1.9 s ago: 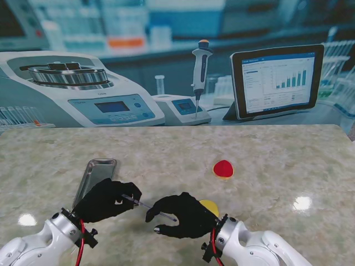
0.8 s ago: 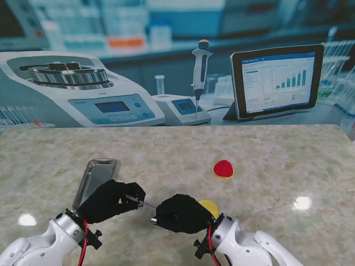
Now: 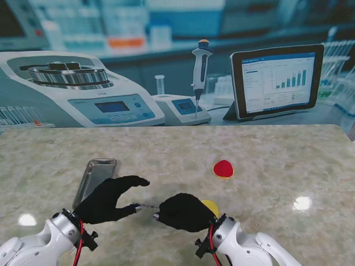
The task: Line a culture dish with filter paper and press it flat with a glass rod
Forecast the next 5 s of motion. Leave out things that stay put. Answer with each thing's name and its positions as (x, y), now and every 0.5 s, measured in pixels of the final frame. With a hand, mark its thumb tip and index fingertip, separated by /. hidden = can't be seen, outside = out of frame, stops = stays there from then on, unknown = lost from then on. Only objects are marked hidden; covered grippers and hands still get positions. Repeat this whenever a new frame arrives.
glass rod: (158, 208) (164, 204) (182, 193) (201, 176) (223, 164) (239, 162) (240, 166) (241, 170) (244, 171) (240, 167) (243, 171)
left black-gloved robot hand: (140, 208)/(149, 183) (136, 202)/(141, 176) (133, 207)/(137, 179) (135, 216)/(140, 187) (144, 220)/(146, 192) (149, 220)/(150, 192) (149, 221)/(150, 193) (148, 222)/(149, 194) stops
right black-gloved robot hand: (154, 216)/(160, 211) (161, 210)/(166, 206) (178, 196)/(183, 193) (194, 175)/(200, 174) (212, 162)/(220, 162) (227, 158)/(234, 159) (228, 161)/(235, 162) (229, 165)/(236, 167) (232, 167)/(239, 168) (228, 164)/(235, 165) (231, 168)/(237, 168)

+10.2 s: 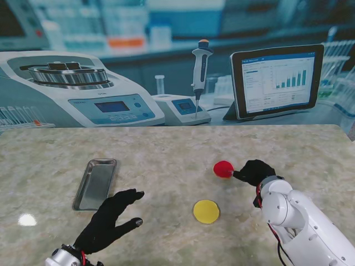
glass rod: (245, 174) (239, 173) (232, 173) (238, 171) (233, 171) (237, 172) (233, 176) (235, 171) (236, 171) (231, 170) (231, 168)
right black-gloved robot hand: (233, 174)/(240, 172) (226, 172)/(234, 171) (220, 173)/(227, 171) (226, 170)/(233, 169) (221, 171)/(228, 169) (225, 171)/(232, 170) (221, 177)/(229, 174) (223, 171)/(230, 168) (224, 171)/(231, 168) (219, 171)/(226, 168) (220, 169)/(227, 167)

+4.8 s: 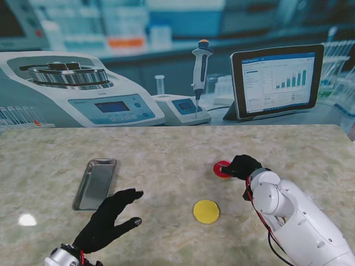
glass rod: (232, 169) (229, 167) (208, 176) (183, 193) (165, 205) (160, 208) (157, 212) (157, 213) (158, 211) (157, 211) (155, 211)
left black-gloved robot hand: (141, 221)/(143, 192) (144, 221)/(146, 192) (144, 224)/(148, 194) (146, 225)/(153, 191) (151, 223)/(161, 188) (152, 220)/(156, 204) (152, 218)/(149, 211) (149, 219)/(148, 213) (151, 222)/(149, 214) (150, 220)/(148, 213) (145, 219)/(146, 211)
right black-gloved robot hand: (220, 170)/(227, 167) (219, 169)/(226, 166) (201, 181)/(209, 178) (178, 200)/(186, 196) (160, 213)/(169, 208) (153, 217)/(162, 211) (150, 219)/(159, 213) (146, 220)/(155, 214) (144, 216)/(153, 210) (143, 216)/(152, 210) (141, 217)/(150, 210)

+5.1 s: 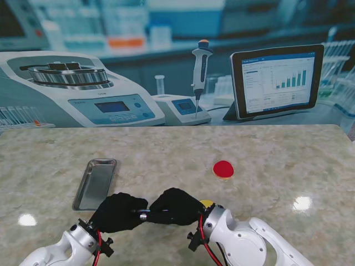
glass rod: (154, 211) (153, 209) (151, 208) (148, 207) (146, 206) (135, 199) (112, 187) (96, 184) (88, 188) (80, 191) (78, 193)
left black-gloved robot hand: (144, 218)/(145, 211) (143, 216)/(145, 209) (146, 213)/(143, 207) (147, 210)/(140, 203) (146, 208)/(139, 202) (135, 202)/(127, 196) (112, 191)/(104, 185) (95, 188)/(88, 181) (86, 191)/(80, 185) (79, 193)/(72, 188) (75, 196)/(69, 191)
right black-gloved robot hand: (140, 217)/(150, 210) (141, 221)/(149, 212) (150, 224)/(150, 218) (169, 217)/(164, 202) (186, 198)/(184, 173) (188, 197)/(188, 172) (188, 196)/(188, 171) stops

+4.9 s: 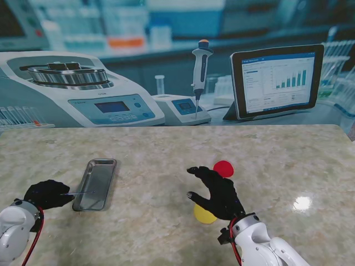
glass rod: (78, 193) (82, 194) (84, 194) (85, 193) (85, 193) (88, 193) stops
left black-gloved robot hand: (74, 196)/(69, 191) (80, 197)/(73, 191) (83, 198)/(74, 192) (85, 197)/(74, 191) (85, 197)/(74, 191) (85, 196)/(75, 191) (86, 195)/(74, 190) (86, 194)/(74, 188) (87, 192)/(75, 185) (90, 185)/(83, 172) (101, 182)/(98, 161)

